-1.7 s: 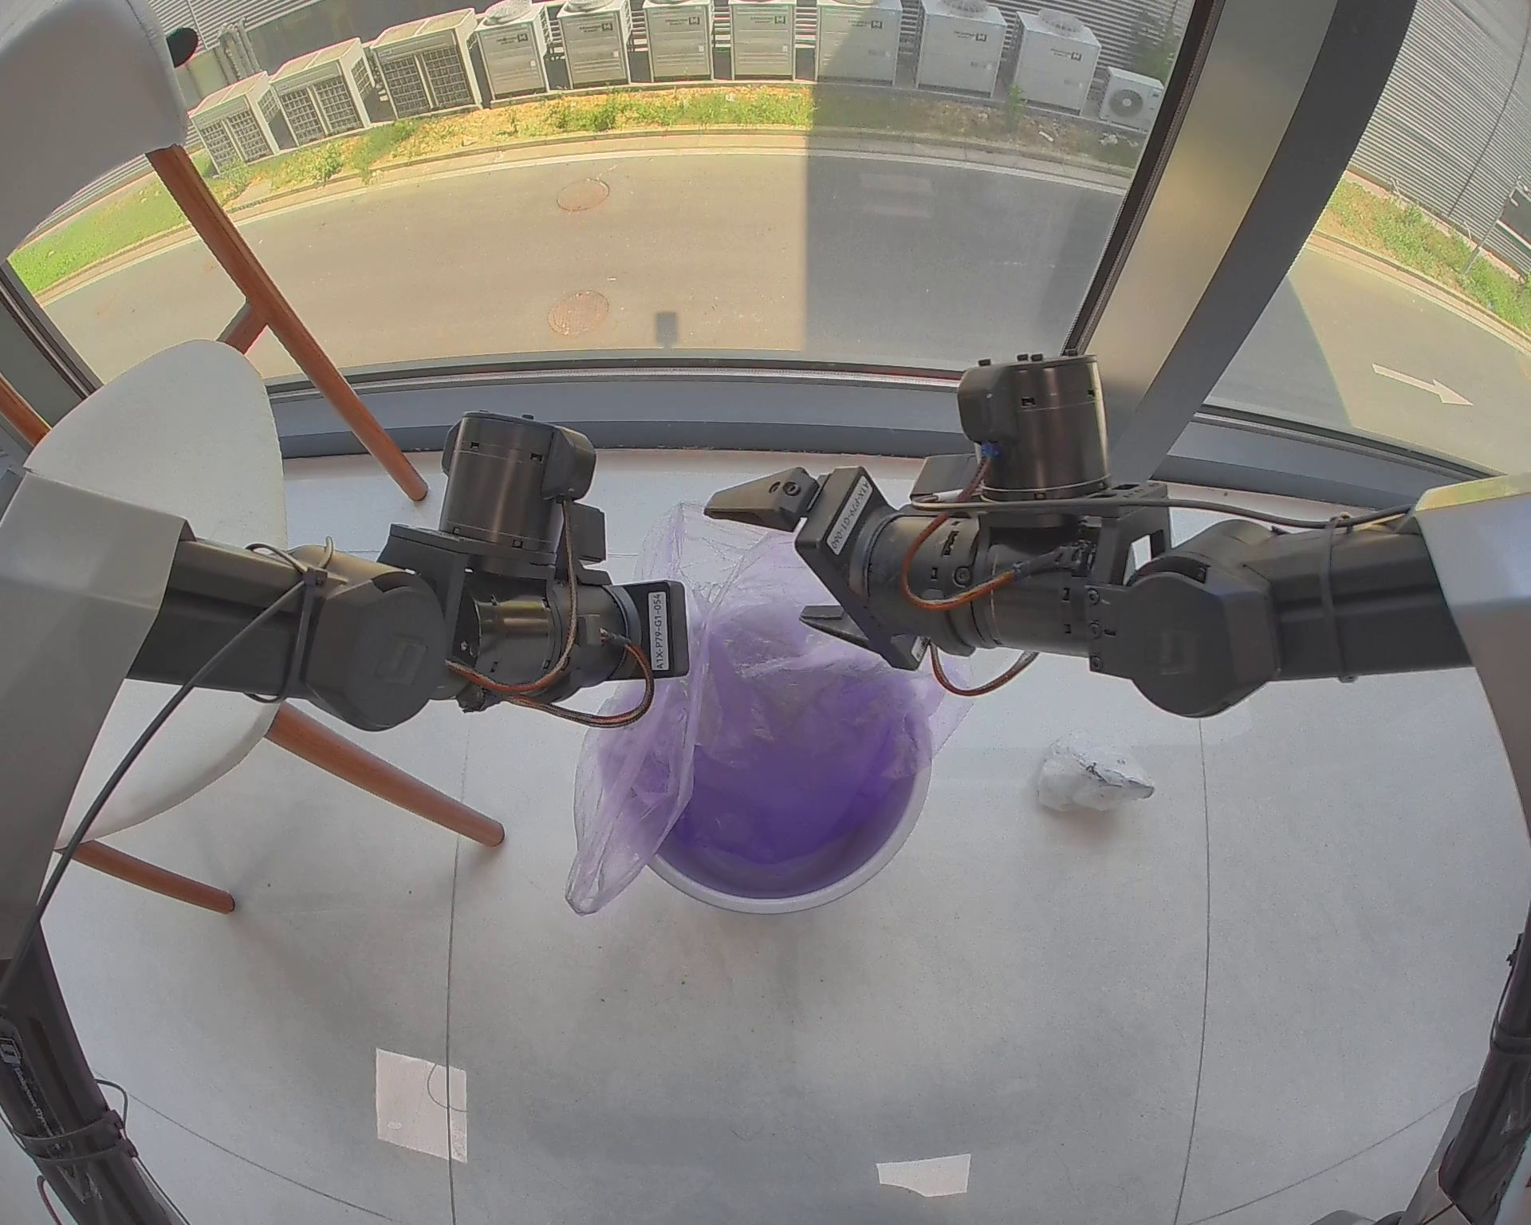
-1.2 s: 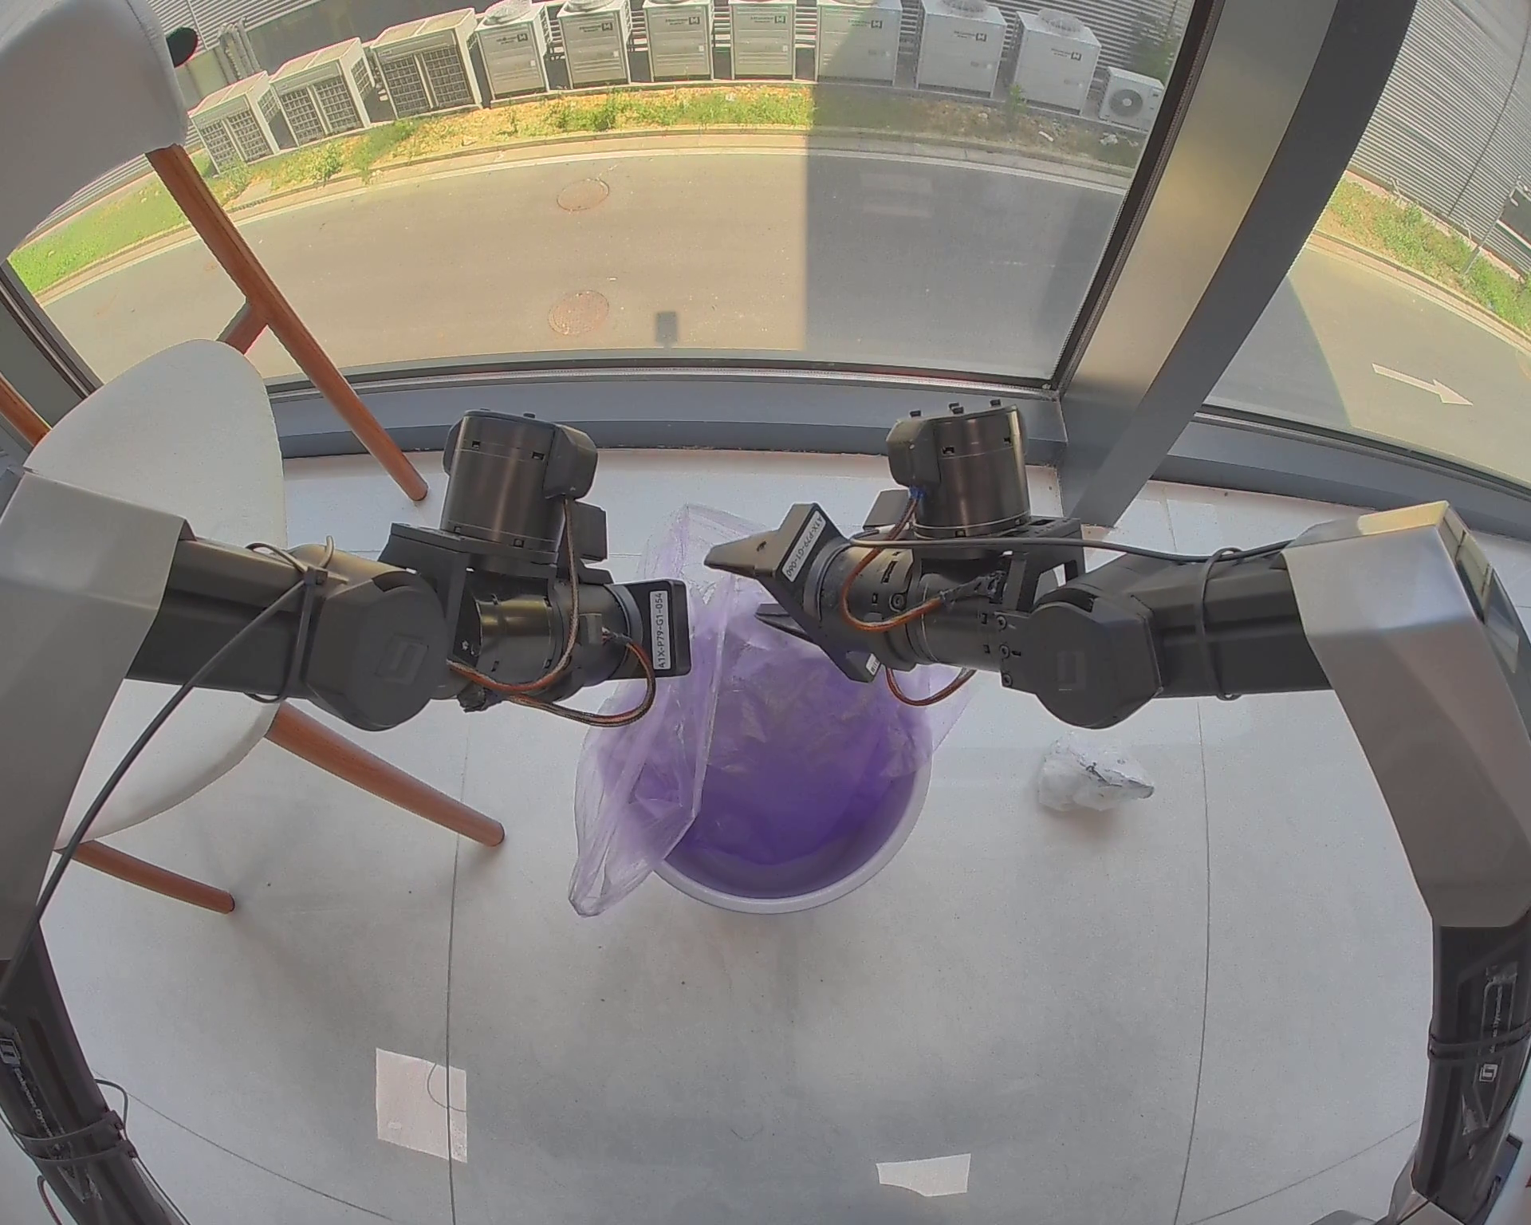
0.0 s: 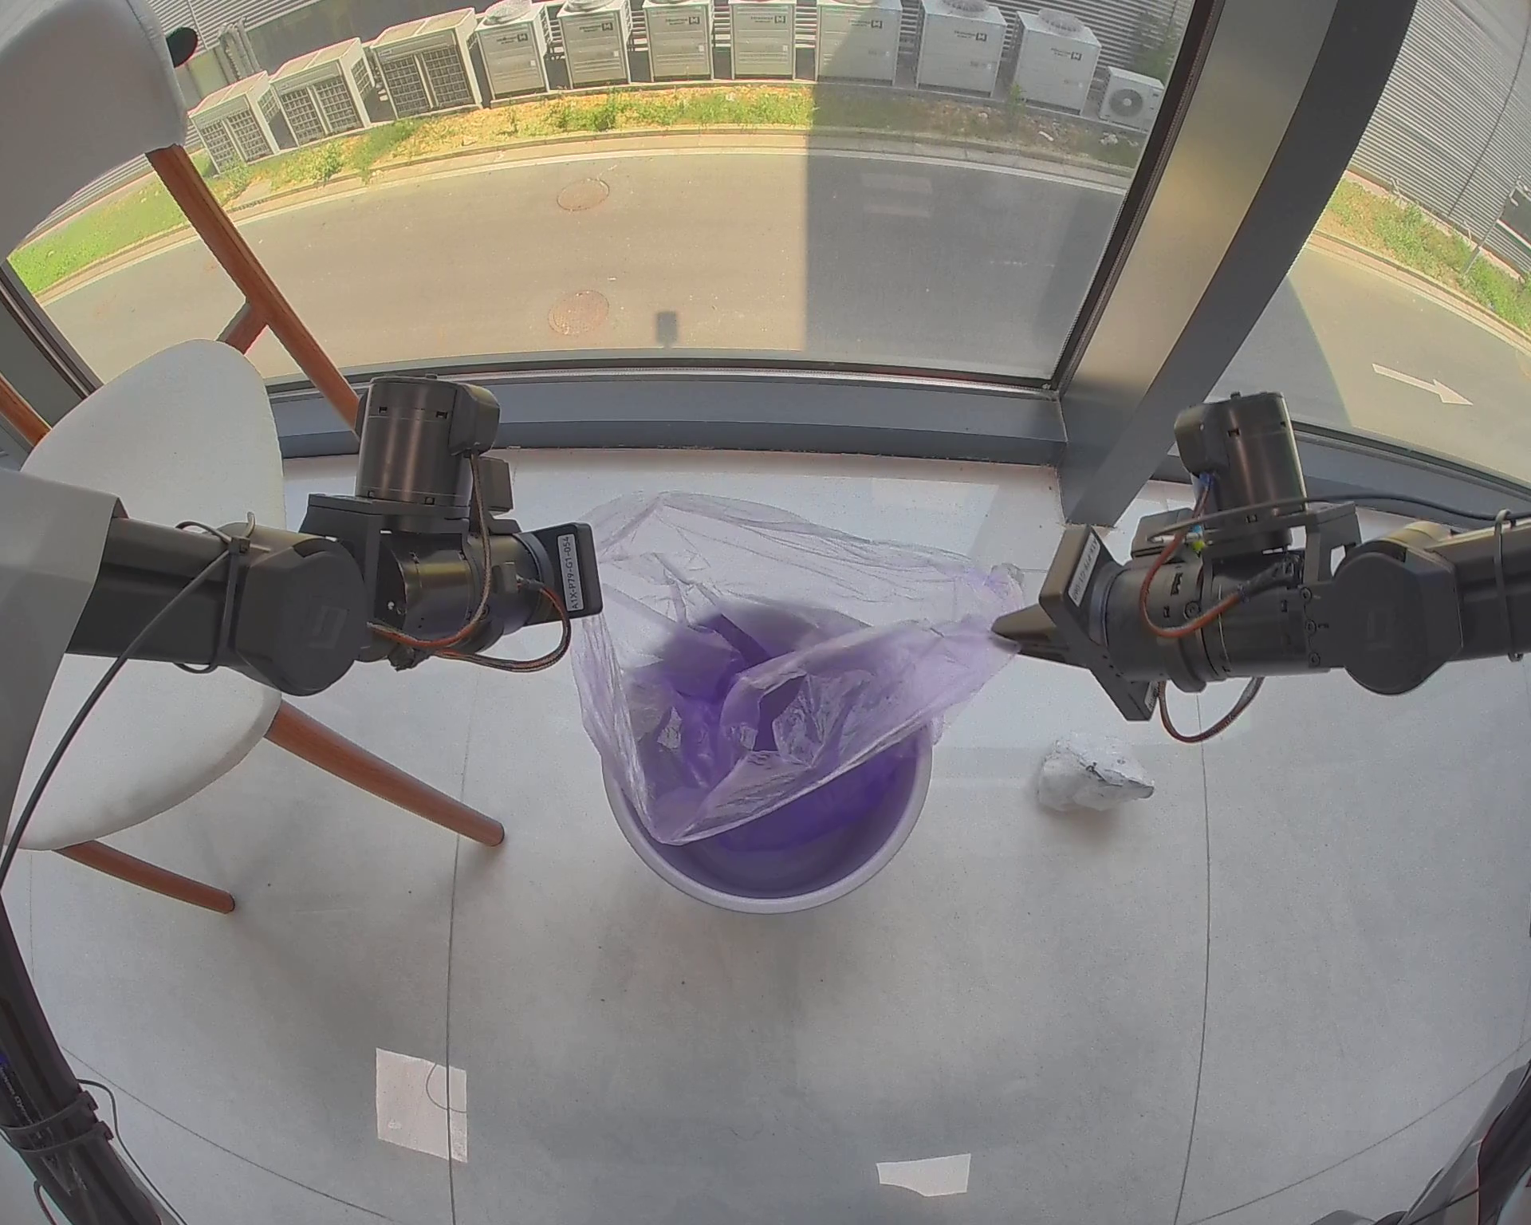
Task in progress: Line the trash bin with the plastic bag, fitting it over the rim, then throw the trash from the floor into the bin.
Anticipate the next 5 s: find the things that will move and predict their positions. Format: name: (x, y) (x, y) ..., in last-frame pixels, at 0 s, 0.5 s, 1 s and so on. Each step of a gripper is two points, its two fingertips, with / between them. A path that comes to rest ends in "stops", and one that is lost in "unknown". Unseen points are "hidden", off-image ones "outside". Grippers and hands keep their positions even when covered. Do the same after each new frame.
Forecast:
purple plastic bag: (775, 663) (788, 674) (801, 685) (800, 703) (791, 727) (785, 734) (785, 733) (789, 748) stops
robot's left gripper: (576, 581)/(582, 580) (559, 616)/(565, 615) (572, 634)/(578, 633) (574, 730)/(580, 729) (568, 745)/(573, 744) (560, 766)/(565, 766) (538, 739)/(543, 741) (475, 736)/(575, 778) (474, 788)/(566, 757) (531, 882)/(632, 785) (629, 886)/(740, 804)
robot's right gripper: (993, 625)/(998, 630) (1046, 700)/(1050, 704) (1021, 669)/(1025, 672) (1014, 798)/(1017, 800) (991, 853)/(995, 856) (997, 854)/(1001, 855) (1032, 837)/(1035, 836) (1022, 871)/(1092, 856) (1050, 889)/(1113, 895) (1066, 904)/(1133, 912) (1052, 936)/(1128, 940)

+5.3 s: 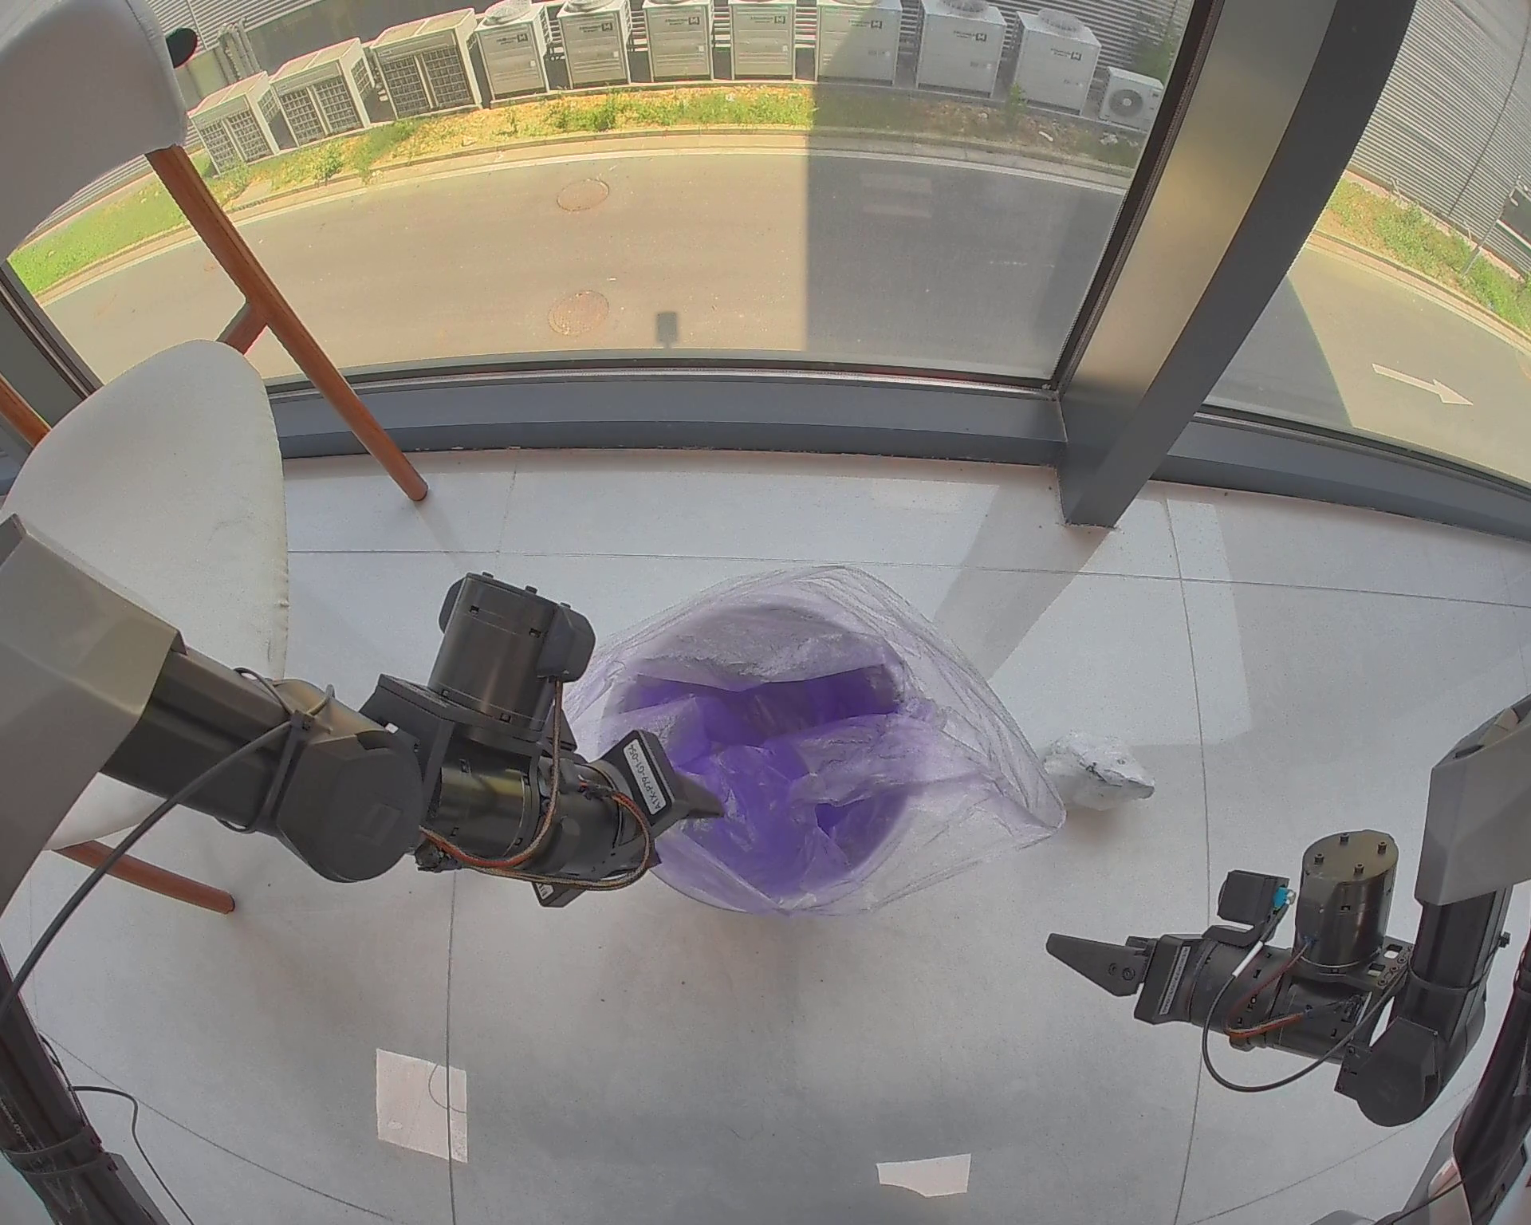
purple plastic bag: (794, 744) (792, 768) (788, 773) (786, 777) (783, 770) stops
robot's left gripper: (655, 861)/(721, 812) (620, 942)/(626, 940) (618, 931)/(624, 929) (623, 957)/(629, 955) (611, 965)/(616, 963) (597, 933)/(603, 932) (583, 914)/(629, 906) (532, 946)/(648, 932) (481, 861)/(606, 849) (502, 683)/(628, 694) (571, 681)/(688, 704)
robot's right gripper: (1056, 944)/(1132, 948) (1051, 952)/(1128, 954) (1023, 898)/(1090, 922) (960, 834)/(1021, 860) (995, 858)/(999, 859) (973, 864)/(976, 865) (947, 857)/(976, 864) (961, 939)/(1038, 943) (1014, 907)/(1082, 892) (1027, 933)/(1097, 909) (1049, 961)/(1118, 931)

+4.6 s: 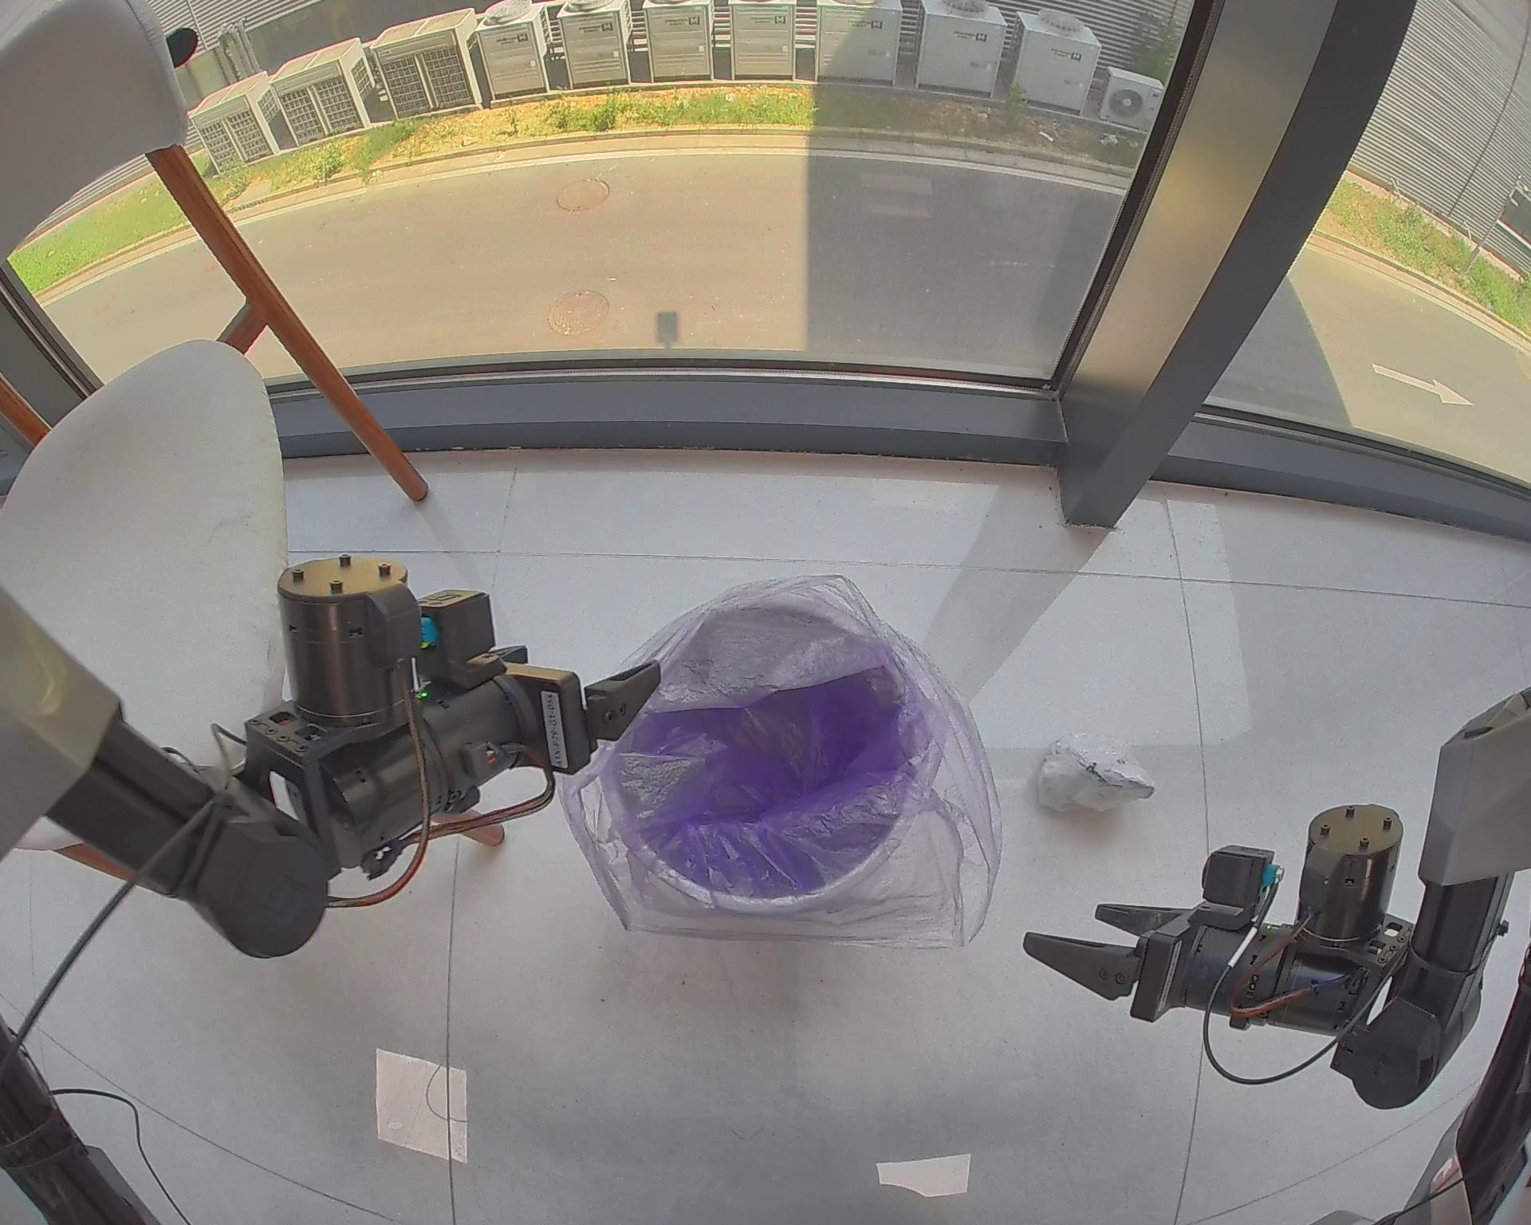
robot's left gripper: (523, 663)/(648, 677) (574, 682)/(690, 704) (605, 675)/(614, 677) (572, 639)/(577, 639) (574, 617)/(579, 617) (579, 638)/(584, 637) (563, 665)/(566, 661) (558, 698)/(605, 640) (529, 605)/(592, 512) (510, 462)/(579, 340) (486, 461)/(566, 342)
robot's right gripper: (1031, 941)/(1101, 915) (1046, 963)/(1116, 931) (1044, 962)/(1115, 930) (1042, 964)/(1114, 932) (1042, 961)/(1117, 930) (1038, 965)/(1113, 933) (1037, 966)/(1113, 933) (1036, 957)/(1111, 925) (1006, 833)/(1082, 772) (917, 741)/(987, 657) (862, 736)/(931, 647)

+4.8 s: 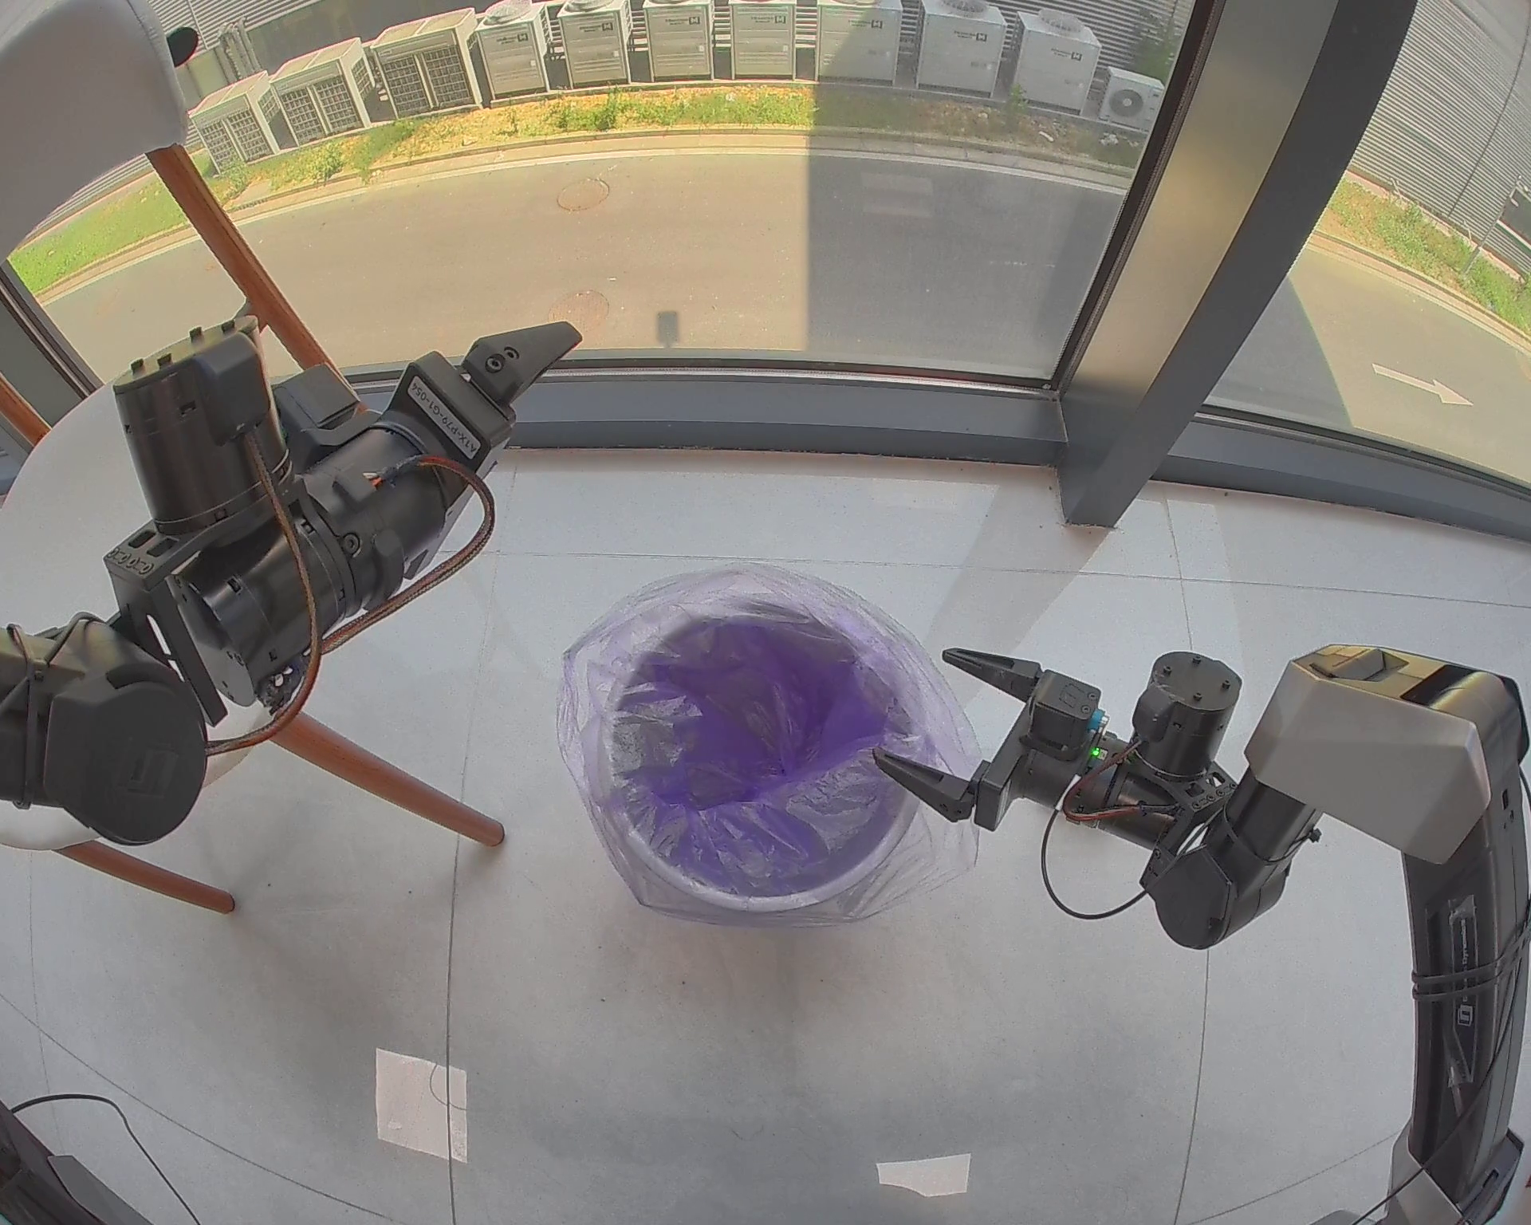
robot's left gripper: (492, 462)/(572, 344) (478, 457)/(557, 338) (453, 452)/(536, 341) (455, 475)/(540, 366) (456, 493)/(541, 386) (463, 526)/(551, 426) (463, 541)/(553, 444) (462, 571)/(553, 478) (458, 581)/(550, 488) (450, 582)/(541, 487) (476, 764)/(569, 685)
robot's right gripper: (880, 744)/(949, 655) (874, 718)/(920, 659) (904, 644)/(908, 641) (931, 581)/(934, 582) (910, 591)/(912, 595) (904, 633)/(905, 637) (901, 676)/(902, 679) (911, 704)/(913, 707) (911, 714)/(912, 717) (922, 665)/(952, 731) (1044, 666)/(1070, 746)

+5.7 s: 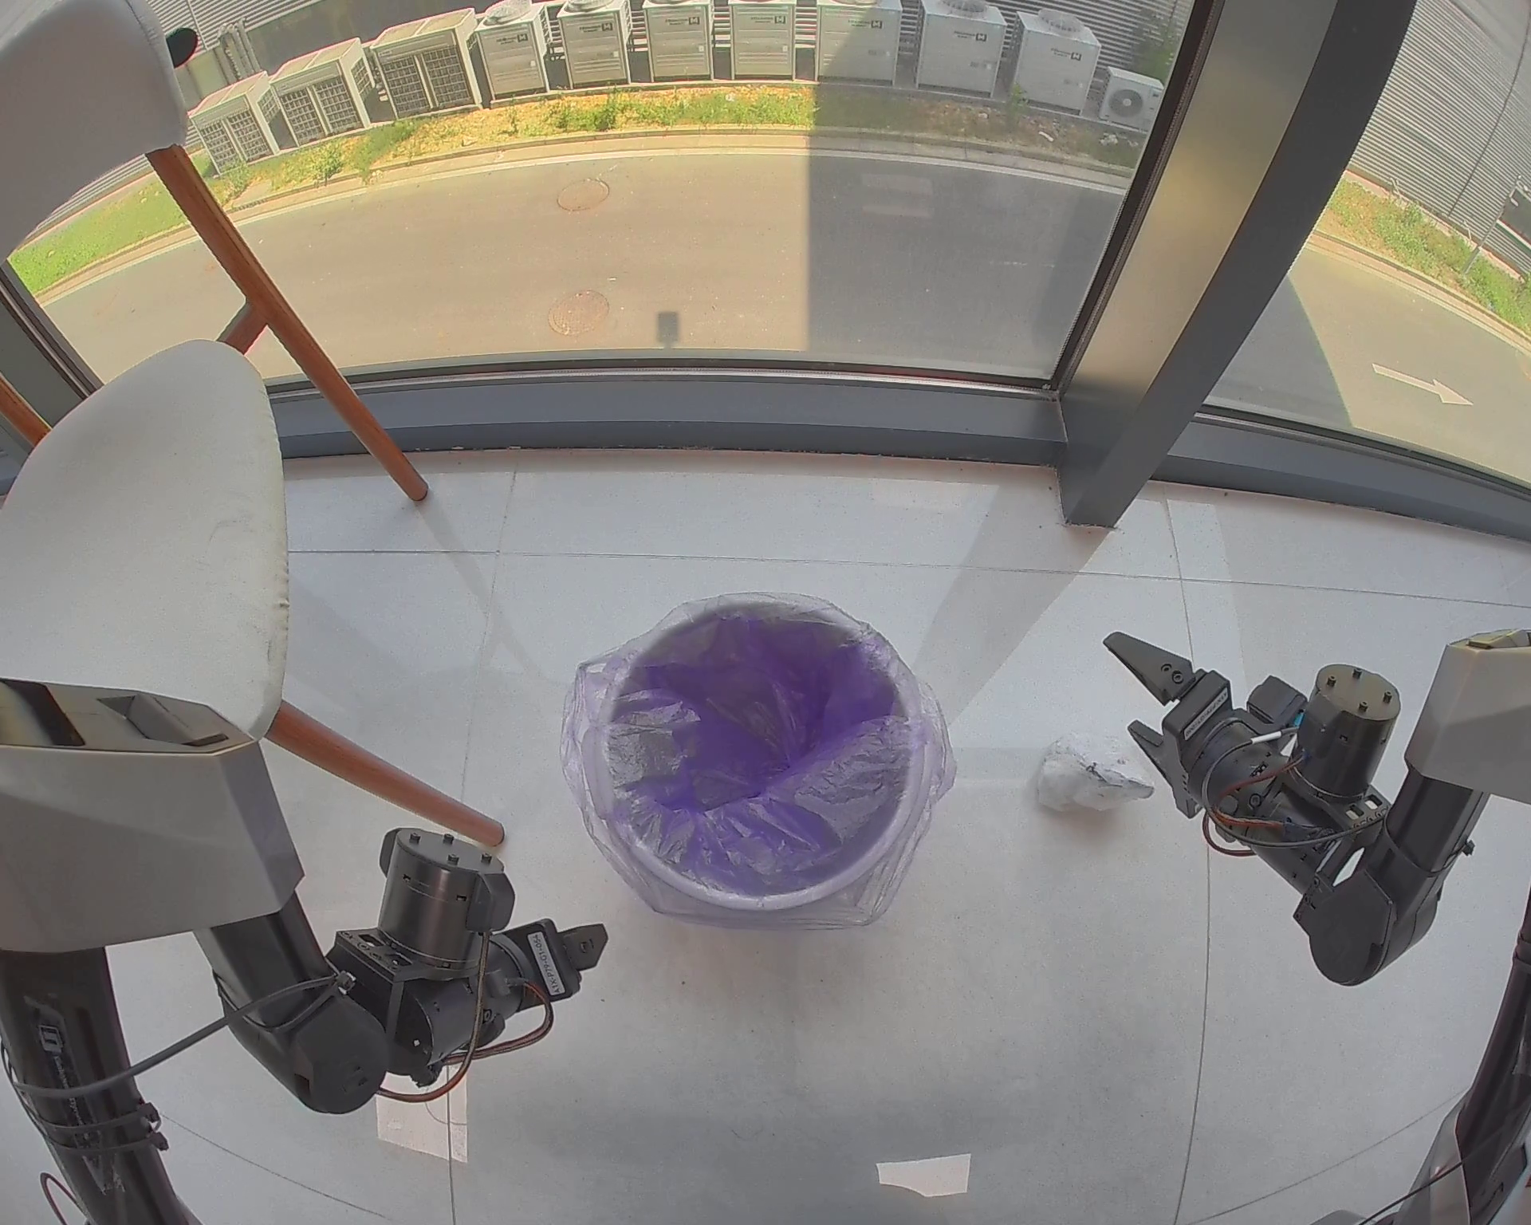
robot's left gripper: (493, 967)/(601, 936) (497, 901)/(600, 868) (477, 862)/(575, 835) (510, 847)/(606, 823) (489, 853)/(586, 829) (522, 808)/(604, 784) (568, 805)/(573, 803) (593, 833)/(597, 832) (610, 828)/(615, 826) (538, 873)/(631, 853) (482, 815)/(582, 793)
robot's right gripper: (1112, 639)/(1134, 724) (1111, 641)/(1133, 726) (1109, 654)/(1133, 739) (1107, 655)/(1131, 740) (1105, 653)/(1129, 738) (1103, 653)/(1127, 738) (1102, 659)/(1127, 744) (1101, 674)/(1128, 759) (1104, 680)/(1131, 765) (1099, 704)/(1134, 780) (991, 846)/(1054, 887)

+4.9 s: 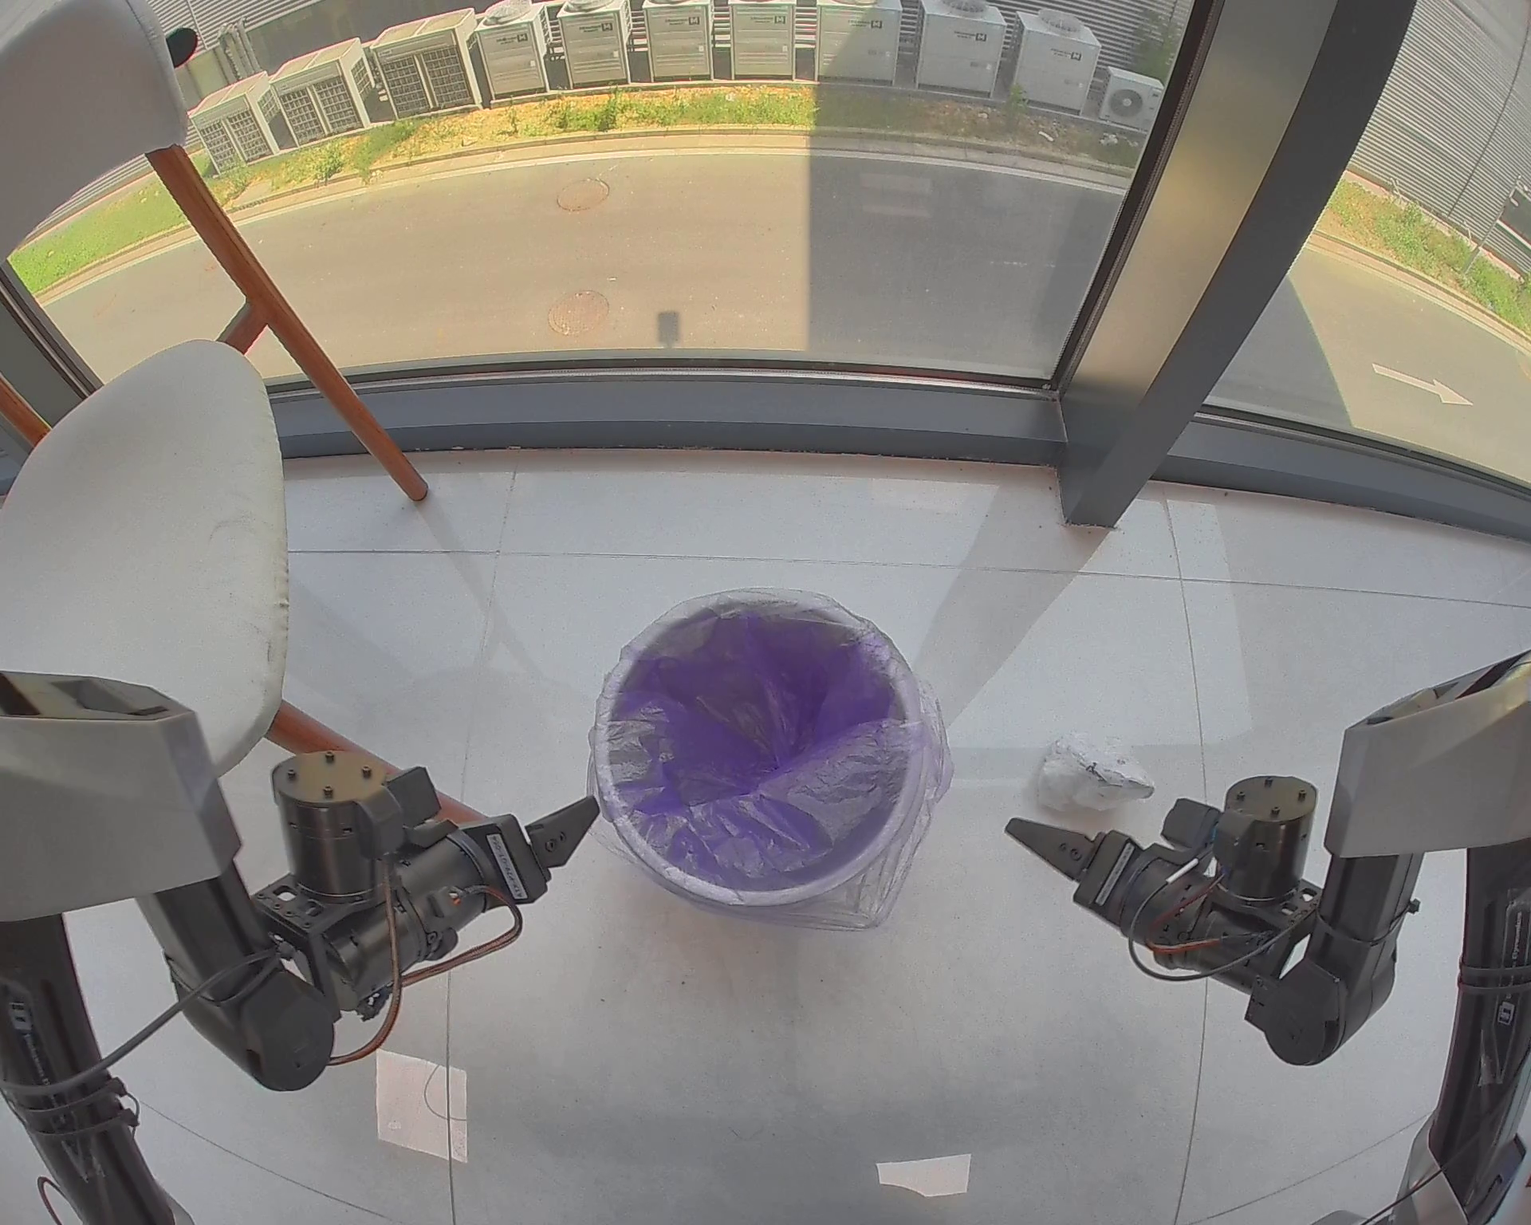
robot's left gripper: (491, 835)/(591, 813) (441, 803)/(543, 784) (422, 804)/(522, 785) (421, 811)/(521, 793) (418, 821)/(519, 804) (419, 821)/(520, 805) (419, 822)/(520, 807) (419, 825)/(521, 810) (419, 825)/(521, 811) (418, 825)/(521, 810) (415, 838)/(517, 825)
robot's right gripper: (1019, 821)/(1078, 867) (916, 842)/(989, 882) (892, 806)/(966, 848) (899, 827)/(976, 866) (899, 810)/(973, 844) (903, 794)/(972, 826) (934, 801)/(1002, 835) (916, 810)/(979, 838) (929, 821)/(932, 822) (911, 842)/(914, 844) (913, 873)/(917, 875)

